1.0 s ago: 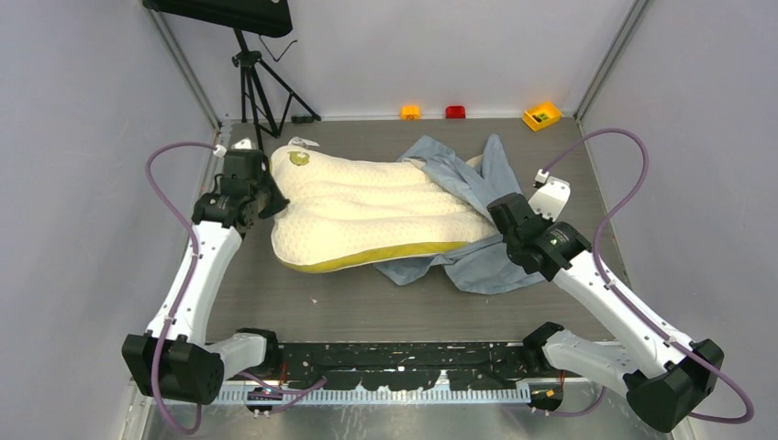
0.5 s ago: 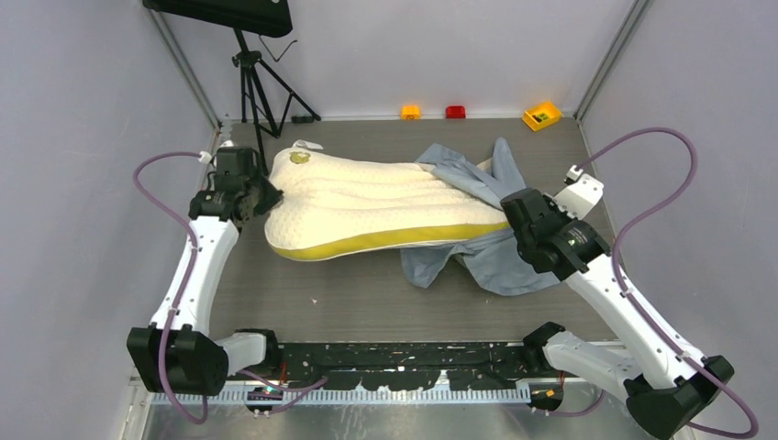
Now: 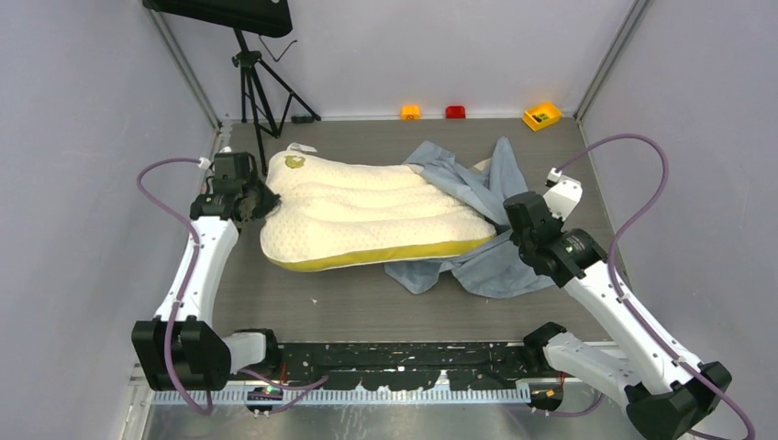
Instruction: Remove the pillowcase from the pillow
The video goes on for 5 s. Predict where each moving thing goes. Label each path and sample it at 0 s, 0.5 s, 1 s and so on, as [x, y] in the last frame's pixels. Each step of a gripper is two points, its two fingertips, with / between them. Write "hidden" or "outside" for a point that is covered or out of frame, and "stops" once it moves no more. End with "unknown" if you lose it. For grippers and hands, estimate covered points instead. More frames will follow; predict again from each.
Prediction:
cream pillow with yellow edge: [372, 213] [364, 219] [348, 236] [331, 253] [335, 259] [368, 252] [362, 242] [391, 238] [402, 236] stops
blue-grey pillowcase: [479, 224] [481, 226] [488, 228] [495, 230] [501, 218] [516, 184] [532, 106] [488, 158] [470, 179] stops
robot's left gripper: [274, 201]/[275, 200] [262, 206]/[263, 206] [248, 215]/[248, 214] [226, 221]/[227, 220] [255, 218]/[256, 217] [293, 217]/[294, 216] [274, 219]/[275, 218] [317, 214]/[323, 205] [277, 207]/[307, 187] [281, 221]/[316, 215] [270, 206]/[304, 202]
robot's right gripper: [529, 228]/[530, 229] [551, 228]/[552, 229] [573, 232]/[573, 232] [595, 230]/[596, 231] [517, 211]/[518, 211] [500, 115]/[500, 116] [585, 9]/[585, 10] [465, 55]/[488, 68] [509, 139]/[538, 150] [502, 195]/[532, 201] [506, 208]/[536, 214]

